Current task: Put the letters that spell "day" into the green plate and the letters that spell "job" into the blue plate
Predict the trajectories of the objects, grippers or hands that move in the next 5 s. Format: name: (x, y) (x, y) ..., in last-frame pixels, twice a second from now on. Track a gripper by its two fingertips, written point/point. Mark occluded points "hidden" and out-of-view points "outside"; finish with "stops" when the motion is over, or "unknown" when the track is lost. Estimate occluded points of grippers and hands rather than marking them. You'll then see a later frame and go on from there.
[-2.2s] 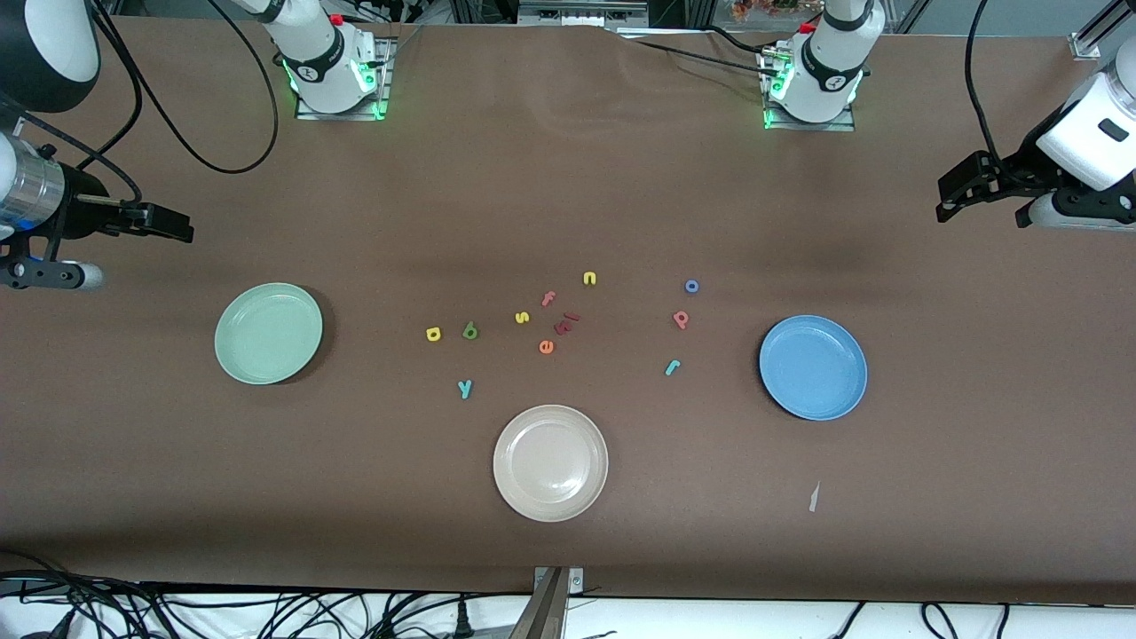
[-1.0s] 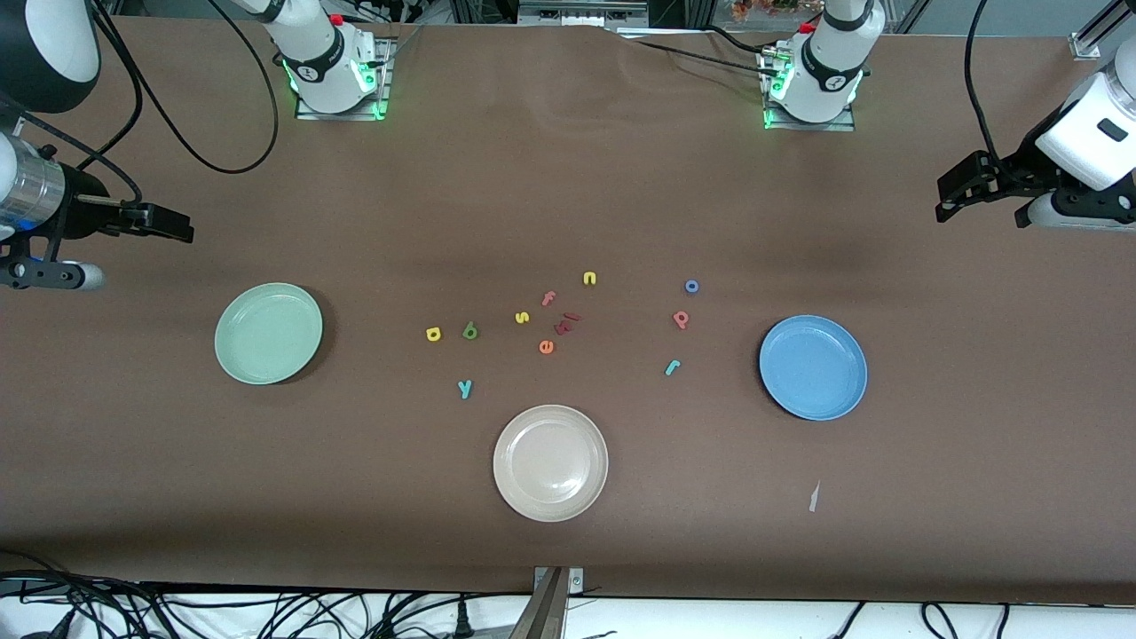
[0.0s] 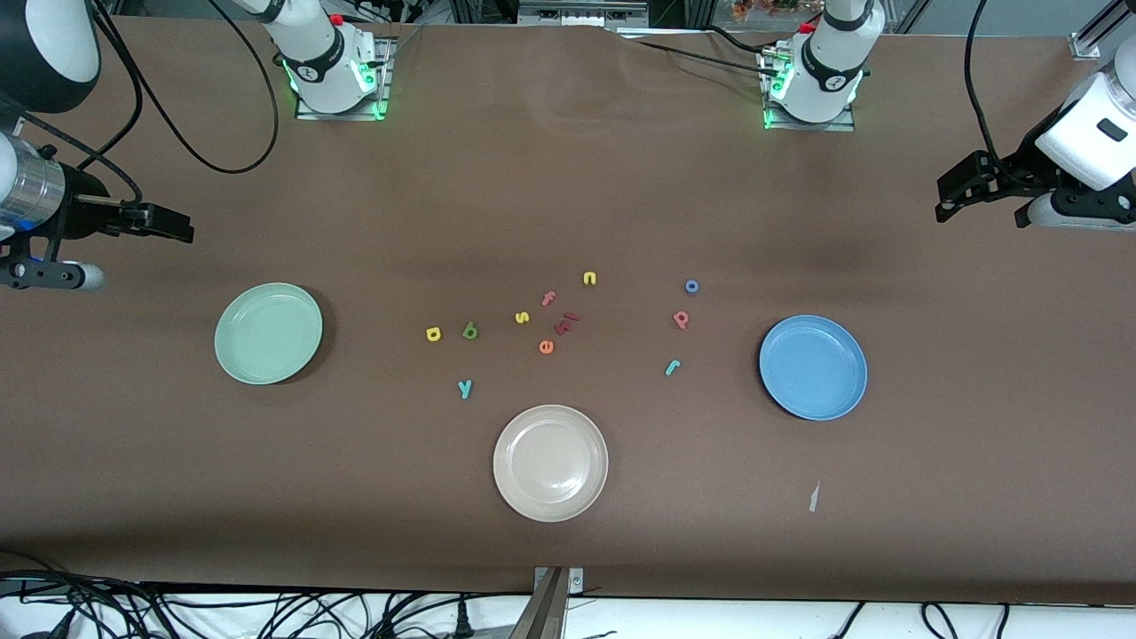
robot's left gripper: (940, 215)/(1012, 220) (940, 215)/(1012, 220) (940, 215)/(1012, 220) (917, 218)/(986, 226) (816, 240)/(877, 255) (782, 282)/(839, 296) (720, 299)/(771, 317) (690, 312)/(737, 328) (658, 309)/(701, 324) (656, 307)/(694, 322) (674, 316)/(688, 323)
robot's right gripper: (122, 229)/(188, 235) (122, 230)/(188, 236) (169, 251)/(234, 253) (283, 300)/(343, 298) (357, 324)/(408, 329) (387, 331)/(436, 333) (395, 339)/(441, 333) (406, 336)/(448, 328) (417, 338)/(441, 333) (423, 340)/(436, 337) (355, 340)/(369, 337)

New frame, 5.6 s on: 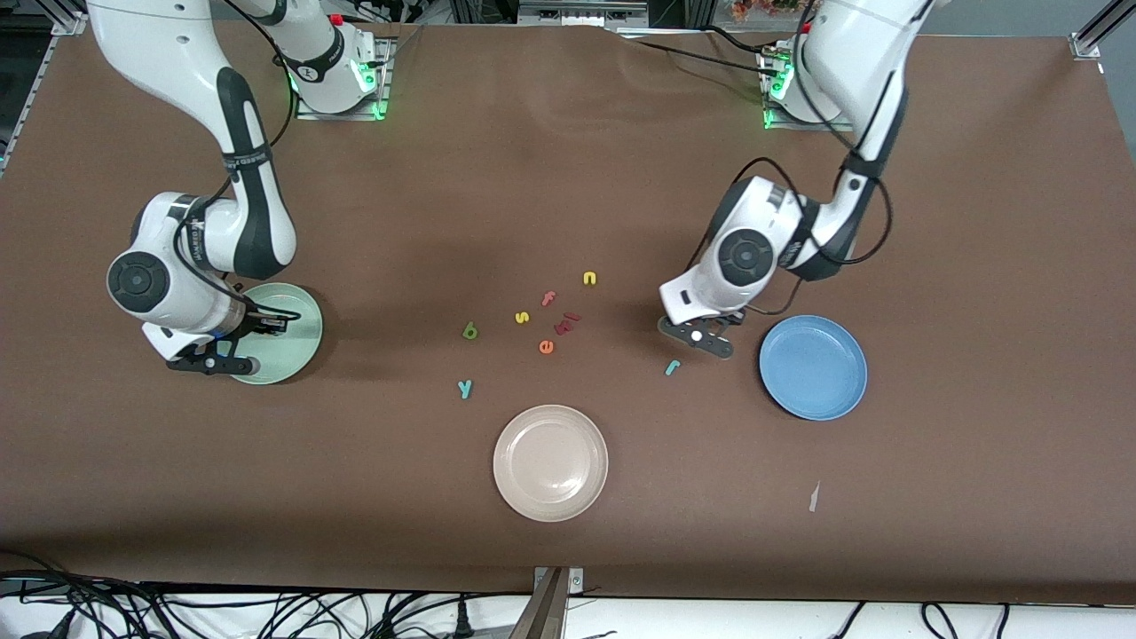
robot's left gripper: (688, 309)/(702, 315) (795, 328)/(807, 340) (804, 346)/(812, 360) (804, 342)/(821, 374) (789, 314)/(821, 353) (744, 308)/(783, 339) (683, 332)/(722, 364) (651, 358)/(685, 388) (656, 361)/(680, 383) (663, 358)/(680, 373) (670, 358)/(675, 363)
robot's right gripper: (260, 329)/(274, 330) (253, 324)/(296, 331) (342, 322)/(389, 337) (418, 335)/(462, 351) (442, 332)/(484, 346) (445, 327)/(486, 341) (459, 330)/(480, 337) (463, 332)/(475, 336) (414, 339)/(428, 342) (311, 332)/(326, 333) (257, 327)/(273, 329)

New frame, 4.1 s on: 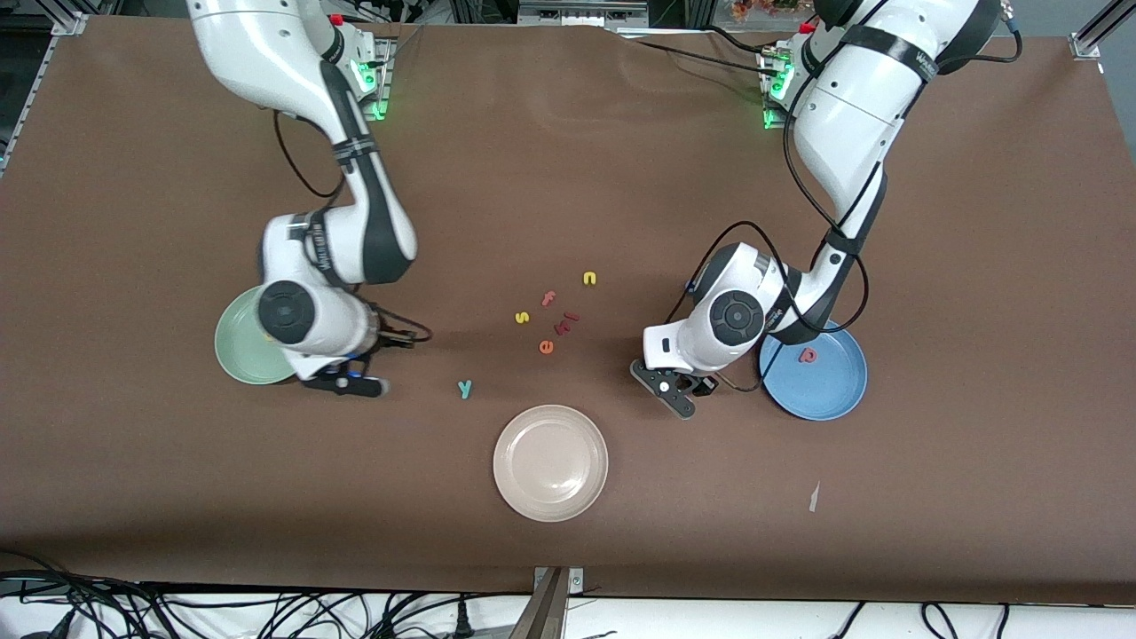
robot's left gripper: (657, 362)/(680, 383) (665, 355)/(680, 369) (671, 356)/(676, 361) (692, 346)/(698, 351) (789, 343)/(793, 350) (834, 350)/(837, 357) (814, 351)/(817, 358) (811, 342)/(822, 370) (786, 315)/(814, 356) (717, 289)/(765, 307) (683, 279)/(732, 274)
robot's right gripper: (382, 338)/(396, 340) (296, 328)/(310, 329) (248, 326)/(272, 330) (292, 339)/(341, 337) (380, 355)/(428, 346) (416, 370)/(463, 366) (443, 381)/(490, 381) (449, 382)/(485, 381) (461, 385)/(473, 385) (438, 378)/(451, 378) (334, 353)/(348, 355)

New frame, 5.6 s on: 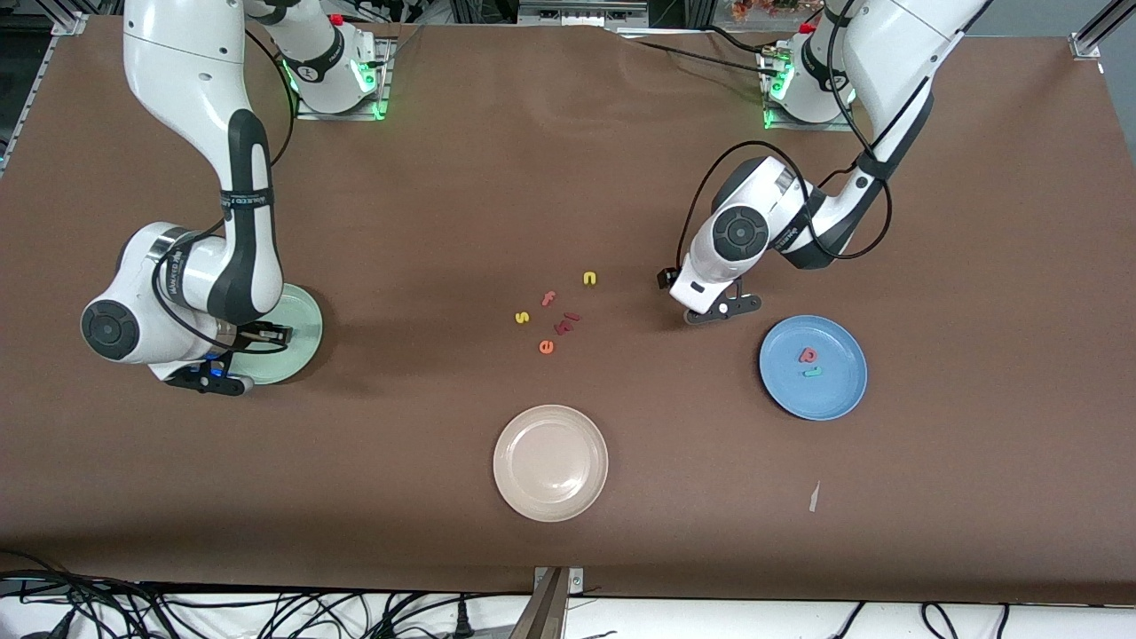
robot's left gripper: (672, 282)/(716, 272) (673, 282)/(712, 274) (676, 281)/(709, 274) (676, 281)/(709, 274) (676, 282)/(708, 274) (677, 281)/(700, 275) (679, 283)/(699, 279) (677, 286)/(696, 282) (679, 286)/(692, 283) (681, 287)/(693, 284) (702, 284)/(715, 281)
robot's right gripper: (261, 326)/(286, 331) (258, 332)/(307, 338) (285, 332)/(336, 335) (234, 323)/(290, 318) (128, 245)/(195, 242) (102, 221)/(172, 219) (100, 220)/(169, 220) (101, 214)/(169, 214) (88, 211)/(157, 214) stops

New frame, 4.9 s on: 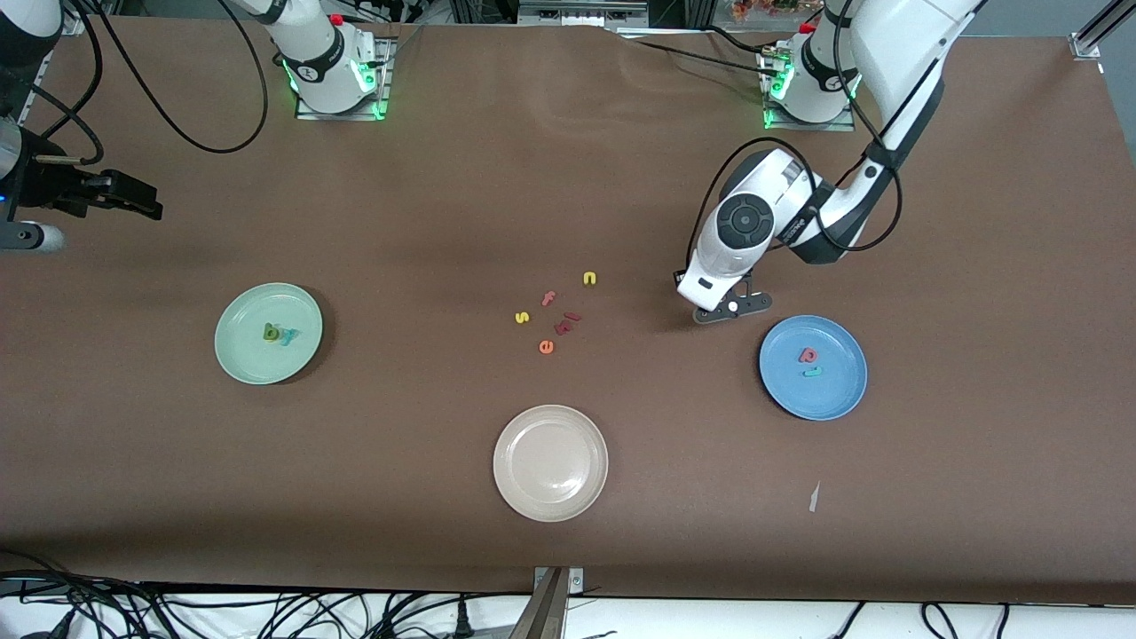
robot's left gripper: (698, 284)/(711, 281) (747, 284)/(762, 283) (777, 287)/(793, 287) (782, 287)/(798, 287) (789, 288)/(805, 289) (803, 289)/(819, 292) (793, 284)/(807, 289) (791, 305)/(805, 312) (803, 338)/(816, 345) (790, 334)/(829, 355) (809, 332)/(862, 352)

